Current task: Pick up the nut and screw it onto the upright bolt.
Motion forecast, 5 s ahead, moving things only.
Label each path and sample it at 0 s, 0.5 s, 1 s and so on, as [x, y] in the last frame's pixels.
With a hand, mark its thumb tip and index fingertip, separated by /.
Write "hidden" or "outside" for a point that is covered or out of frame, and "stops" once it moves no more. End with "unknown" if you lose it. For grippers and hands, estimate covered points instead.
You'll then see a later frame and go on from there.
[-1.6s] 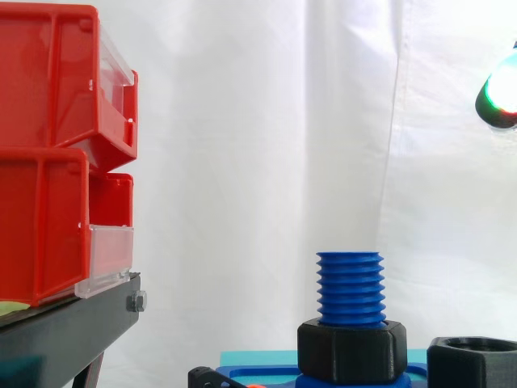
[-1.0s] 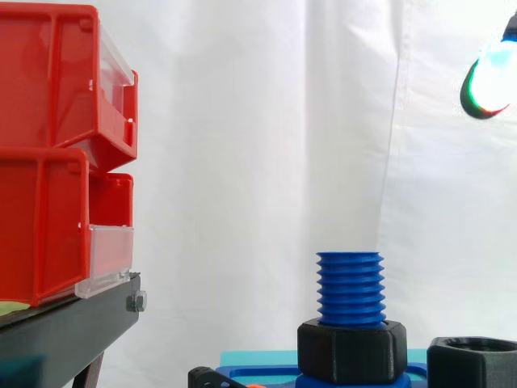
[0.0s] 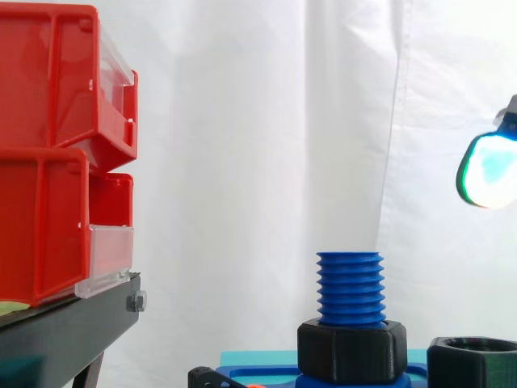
five-fingered robot hand: [515, 238]/[481, 202] [515, 264]/[467, 225] [515, 292]/[453, 251] [515, 323]/[437, 280] [515, 338]/[418, 293] [508, 351]/[412, 305] [511, 360]/[426, 314] [515, 368]/[444, 322] [515, 368]/[442, 322] [515, 379]/[439, 336] [515, 384]/[441, 351]

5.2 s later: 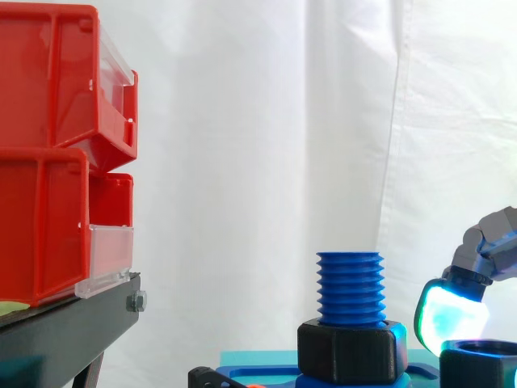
black hex nut: [493, 372] [497, 373] [505, 357] [508, 307] [449, 162] [360, 88] [323, 118] [332, 164] [341, 197] [344, 210] [346, 222]
five-fingered robot hand: [515, 384]/[444, 355] [515, 370]/[463, 360] [515, 336]/[472, 356] [515, 273]/[475, 319] [462, 122]/[412, 193] [372, 44]/[327, 122] [334, 76]/[294, 146] [343, 129]/[300, 188] [355, 167]/[307, 217] [358, 182]/[309, 229] [361, 196]/[311, 240]

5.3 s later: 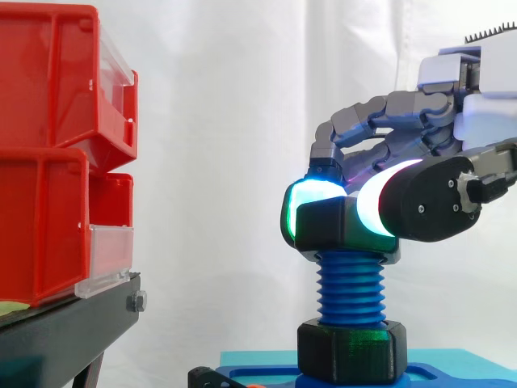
black hex nut: [347, 230] [349, 233] [350, 237] [351, 240] [351, 239] [350, 239] [349, 244] stops
five-fingered robot hand: [363, 205]/[313, 247] [364, 208]/[311, 248] [366, 211]/[309, 249] [368, 213]/[308, 251] [372, 222]/[307, 255] [376, 230]/[307, 259] [381, 223]/[285, 247] [378, 119]/[266, 222] [385, 21]/[259, 199] [394, 15]/[270, 214] [392, 40]/[277, 232]

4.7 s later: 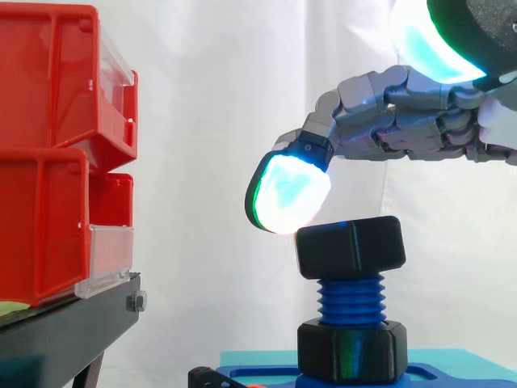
five-fingered robot hand: [396, 24]/[277, 229] [389, 51]/[277, 234] [381, 73]/[283, 240] [375, 102]/[299, 249] [364, 110]/[316, 248] [351, 89]/[309, 222] [340, 7]/[232, 137] [347, 39]/[248, 190] [354, 72]/[263, 242] [353, 105]/[272, 265] [348, 140]/[287, 269]

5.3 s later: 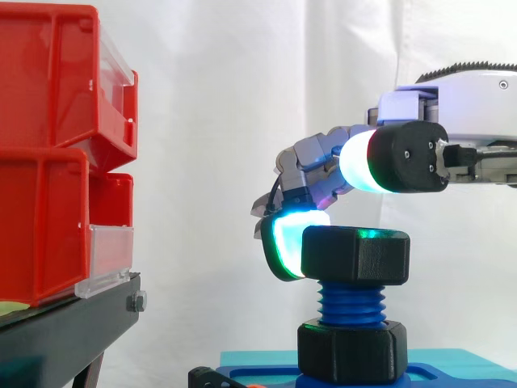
five-fingered robot hand: [345, 160]/[305, 275] [351, 120]/[290, 242] [357, 81]/[270, 212] [366, 60]/[241, 197] [382, 77]/[256, 223] [384, 115]/[286, 250] [382, 130]/[299, 259] [375, 111]/[287, 238] [368, 93]/[275, 218] [376, 86]/[264, 218] [387, 81]/[254, 224]

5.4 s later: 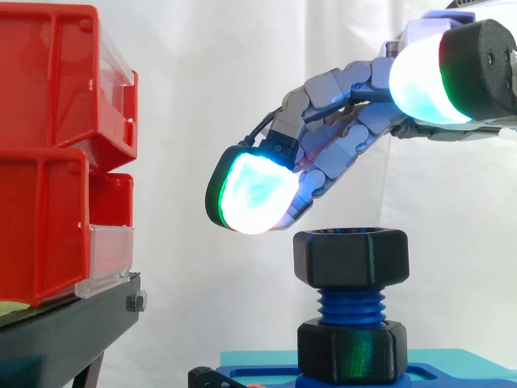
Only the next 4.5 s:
five-fingered robot hand: [396, 78]/[246, 229] [398, 99]/[255, 243] [396, 120]/[272, 252] [389, 142]/[305, 265] [385, 160]/[345, 269] [375, 109]/[282, 224] [376, 63]/[243, 195] [384, 41]/[228, 196] [388, 76]/[243, 226] [392, 112]/[267, 258]

